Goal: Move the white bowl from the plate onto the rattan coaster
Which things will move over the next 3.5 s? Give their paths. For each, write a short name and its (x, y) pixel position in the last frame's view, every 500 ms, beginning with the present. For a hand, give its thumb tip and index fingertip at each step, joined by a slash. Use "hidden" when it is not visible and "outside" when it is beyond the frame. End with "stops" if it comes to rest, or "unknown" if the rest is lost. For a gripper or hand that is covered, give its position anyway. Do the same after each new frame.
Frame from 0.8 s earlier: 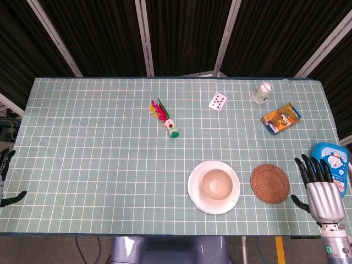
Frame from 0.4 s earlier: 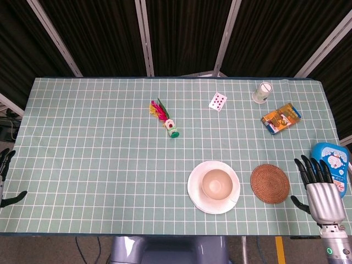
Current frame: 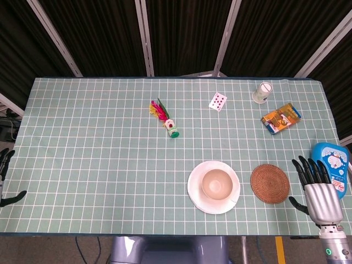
off-white bowl: (217, 184) (217, 184) (217, 184) (217, 184) (217, 184) (219, 180) (247, 163) (266, 170)
right robot hand: (289, 197)/(293, 160) (264, 207)/(259, 177) (234, 213)/(227, 194) (223, 207)/(219, 194) (222, 203)/(221, 195) (224, 196)/(224, 194) (250, 180)/(250, 177) (268, 186)/(268, 184)

